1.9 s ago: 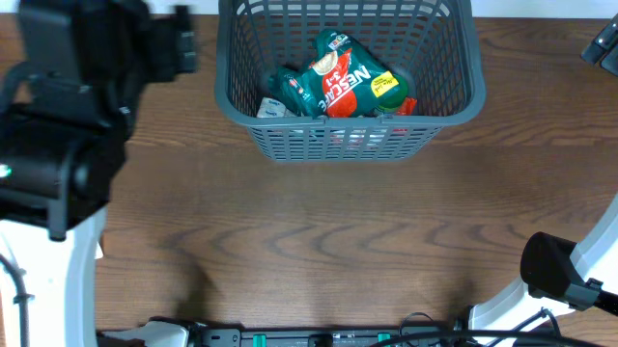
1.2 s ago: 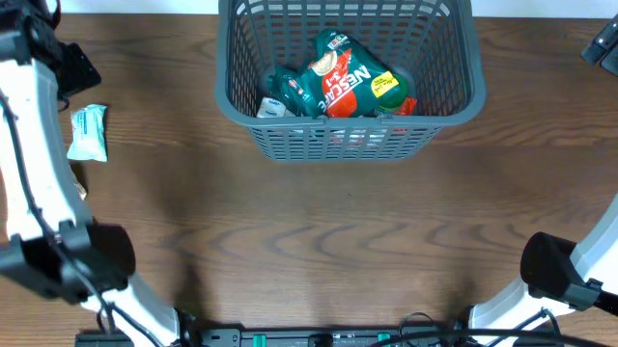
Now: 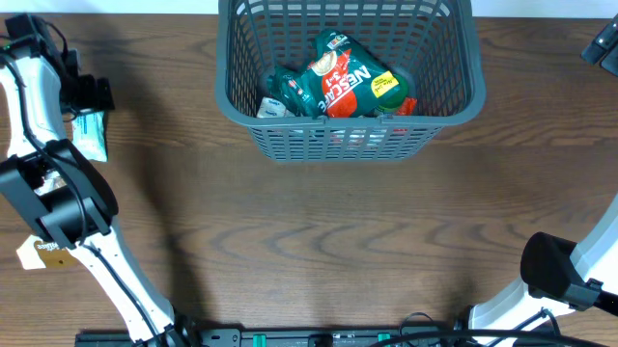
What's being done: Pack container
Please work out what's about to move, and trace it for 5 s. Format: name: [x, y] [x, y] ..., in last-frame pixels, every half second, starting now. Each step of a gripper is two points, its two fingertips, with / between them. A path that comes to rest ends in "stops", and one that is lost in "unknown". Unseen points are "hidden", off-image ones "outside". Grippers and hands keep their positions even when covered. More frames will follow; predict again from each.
light teal packet: [88, 133] [92, 134] [95, 134] [96, 133] hidden [350, 31] [365, 67] [361, 101] [373, 104] stops
robot's left gripper: [62, 117]/[108, 109] [75, 137]/[118, 127] [97, 133]/[100, 132] [92, 84]/[96, 83] outside [360, 5]/[362, 9] [348, 31]/[377, 64] outside outside/[56, 74] outside/[34, 135] [20, 202]/[75, 180]

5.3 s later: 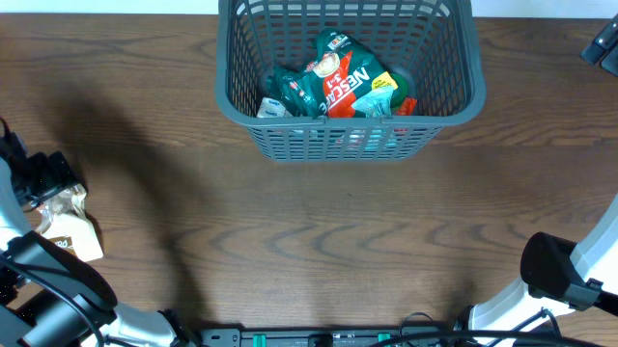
white and brown snack pouch: [58, 217] [58, 217] [59, 215] [59, 212] [60, 209] [78, 82] [233, 15] [377, 34] [412, 80] [421, 94] [421, 94]
robot's left gripper: [20, 212]/[71, 186] [29, 220]/[80, 201] [38, 221]/[87, 208] [63, 214]/[82, 209] [58, 203]/[63, 201] [18, 27]/[27, 27] outside [387, 24]/[391, 30] [384, 13]/[413, 60] outside/[364, 22] outside/[184, 3]

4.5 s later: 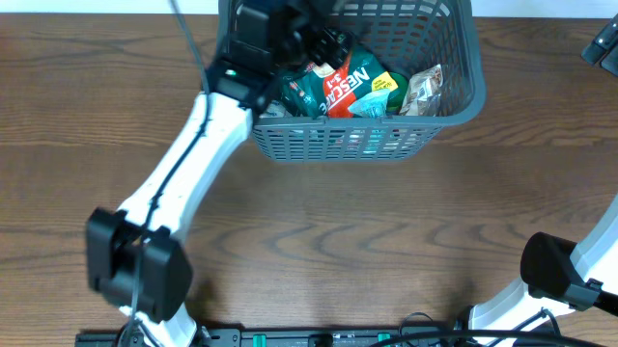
robot's left gripper: outside/[359, 16] [97, 9]/[171, 15] [92, 120]/[150, 111] [125, 121]/[178, 115] [125, 121]/[178, 115] [125, 121]/[178, 115] [124, 119]/[177, 114] [21, 52]/[110, 46] [79, 166]/[150, 159] [124, 191]/[179, 184] [139, 199]/[189, 192]

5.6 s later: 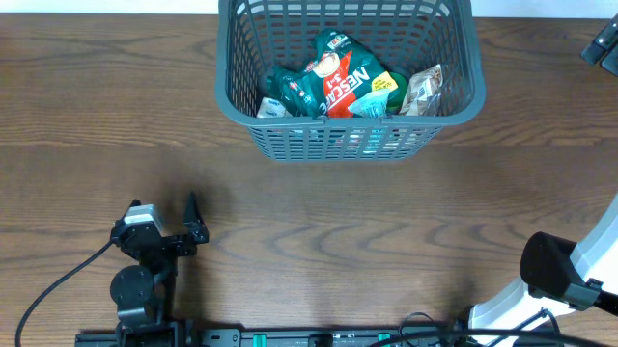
robot's right gripper: [612, 43]/outside [612, 43]/outside [612, 43]/outside outside [588, 153]/outside [505, 164]/[567, 180] [458, 181]/[510, 185] [451, 186]/[503, 189] [441, 191]/[493, 192] [429, 196]/[481, 189] [429, 196]/[481, 189]

